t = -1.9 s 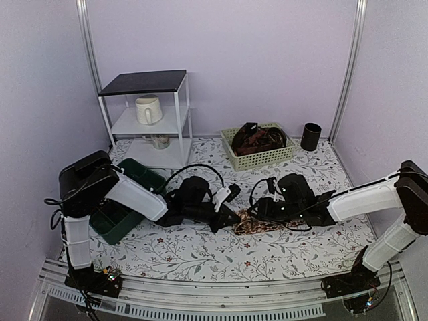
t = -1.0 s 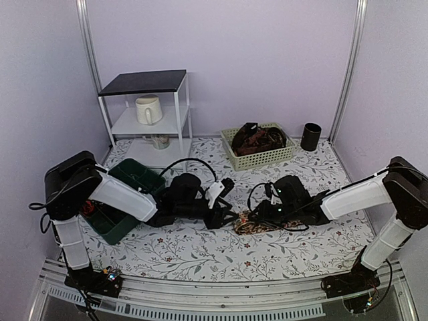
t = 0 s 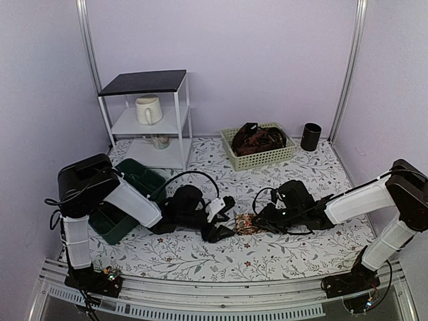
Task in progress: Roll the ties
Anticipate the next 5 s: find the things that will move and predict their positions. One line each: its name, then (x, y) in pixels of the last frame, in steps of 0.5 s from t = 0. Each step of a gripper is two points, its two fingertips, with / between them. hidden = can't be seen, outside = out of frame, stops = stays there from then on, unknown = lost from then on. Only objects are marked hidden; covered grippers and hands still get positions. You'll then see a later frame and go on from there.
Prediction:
robot's left gripper: (228, 219)/(234, 233) (238, 215)/(242, 234) (242, 219)/(243, 233) (242, 219)/(243, 234) (230, 227)/(230, 231) (230, 230)/(230, 230) (238, 233)/(238, 233) (235, 230)/(235, 230) (232, 225)/(232, 225) (237, 220)/(237, 221) (241, 218)/(241, 218)

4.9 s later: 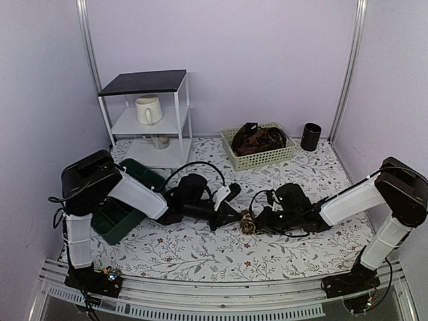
patterned brown tie: (259, 225) (259, 225) (260, 225) (262, 225) (263, 225) (264, 225) (265, 226) (266, 226) (266, 226) (255, 227) (245, 227)
robot's left gripper: (241, 218)/(241, 218) (243, 217)/(243, 217) (245, 217)/(245, 217) (245, 217)/(245, 217) (246, 217)/(246, 217) (246, 216)/(246, 216) (247, 216)/(248, 216) (247, 217)/(247, 217) (245, 214)/(246, 217) (227, 207)/(231, 212) (208, 226)/(210, 230)
robot's right gripper: (251, 224)/(253, 225) (251, 225)/(253, 226) (255, 226)/(255, 227) (257, 225)/(260, 226) (261, 226)/(262, 227) (265, 218)/(271, 220) (254, 209)/(267, 215) (253, 218)/(263, 221) (263, 221)/(273, 223) (254, 222)/(262, 224) (236, 225)/(244, 226)

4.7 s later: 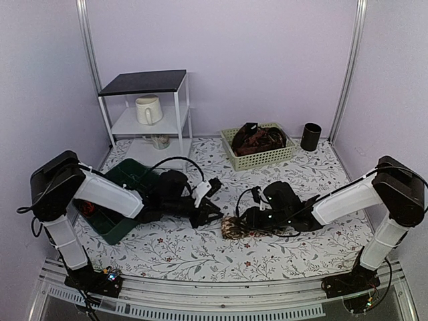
patterned brown tie: (244, 227) (246, 227) (248, 227) (251, 226) (252, 226) (252, 226) (254, 225) (255, 224) (257, 224) stops
robot's left gripper: (219, 211)/(222, 215) (210, 228)/(211, 231) (227, 230)/(227, 231) (233, 226)/(233, 226) (234, 228)/(234, 229) (236, 229)/(236, 229) (240, 223)/(240, 223) (242, 223)/(242, 223) (245, 221)/(245, 221) (247, 220)/(247, 220) (243, 218)/(244, 220)
robot's right gripper: (237, 223)/(244, 225) (240, 224)/(247, 225) (246, 225)/(253, 226) (256, 223)/(264, 223) (254, 223)/(257, 224) (250, 225)/(252, 226) (252, 224)/(254, 225) (255, 221)/(258, 222) (261, 216)/(268, 218) (253, 210)/(265, 214) (256, 217)/(264, 219)

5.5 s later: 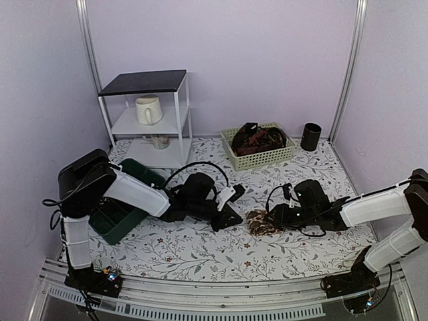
patterned brown tie: (263, 223) (265, 223) (267, 223) (271, 223) (270, 223) (269, 223) (261, 224) (253, 225) (256, 225) stops
robot's left gripper: (240, 220)/(241, 222) (245, 226)/(245, 227) (252, 220)/(253, 220) (256, 219)/(257, 220) (256, 219)/(257, 220) (253, 222)/(254, 223) (230, 190)/(236, 195) (200, 188)/(217, 192) (228, 214)/(238, 215) (238, 225)/(248, 223) (245, 220)/(253, 217)
robot's right gripper: (265, 217)/(275, 220) (270, 219)/(276, 220) (273, 220)/(279, 222) (276, 213)/(285, 216) (264, 216)/(278, 220) (267, 218)/(277, 221) (256, 221)/(263, 225) (254, 223)/(261, 228) (259, 223)/(266, 228) stops

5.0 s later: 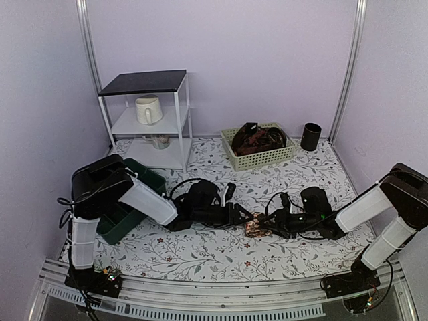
patterned brown tie: (257, 225) (261, 224) (260, 223) (259, 222) (260, 221) (255, 220) (245, 221) (245, 221) (248, 223) stops
robot's left gripper: (245, 220)/(253, 217) (246, 219)/(254, 217) (242, 222)/(253, 219) (247, 224)/(255, 221) (249, 221)/(256, 219) (238, 224)/(249, 221) (230, 225)/(240, 221) (237, 224)/(242, 221) stops
robot's right gripper: (261, 223)/(266, 228) (264, 216)/(273, 222) (265, 222)/(270, 225) (262, 222)/(265, 225) (268, 218)/(276, 224) (261, 221)/(264, 223) (251, 222)/(255, 225) (250, 223)/(254, 225) (255, 207)/(269, 213) (247, 222)/(261, 221) (244, 224)/(251, 224)

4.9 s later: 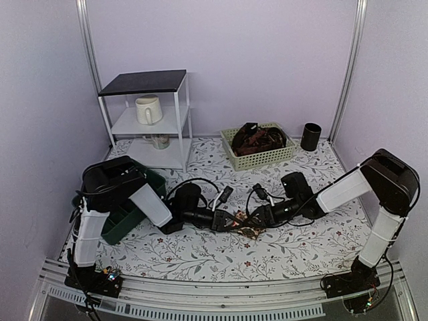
patterned brown tie: (248, 225) (241, 229) (240, 230) (239, 228) (236, 230) (231, 239) (226, 247) (225, 250) (227, 251) (232, 247) (232, 247)
robot's left gripper: (240, 223)/(242, 224) (234, 223)/(238, 226) (218, 213)/(224, 214) (206, 210)/(212, 211) (210, 227)/(214, 227) (212, 223)/(215, 235) (217, 227)/(215, 246) (222, 236)/(218, 251) (224, 244)/(221, 255) stops
robot's right gripper: (244, 224)/(251, 223) (243, 228)/(246, 228) (241, 226)/(246, 224) (236, 226)/(243, 222) (233, 234)/(241, 229) (229, 242)/(236, 236) (225, 251)/(231, 243) (225, 254)/(231, 247) (226, 262)/(238, 246) (225, 256)/(246, 233) (234, 240)/(251, 223)

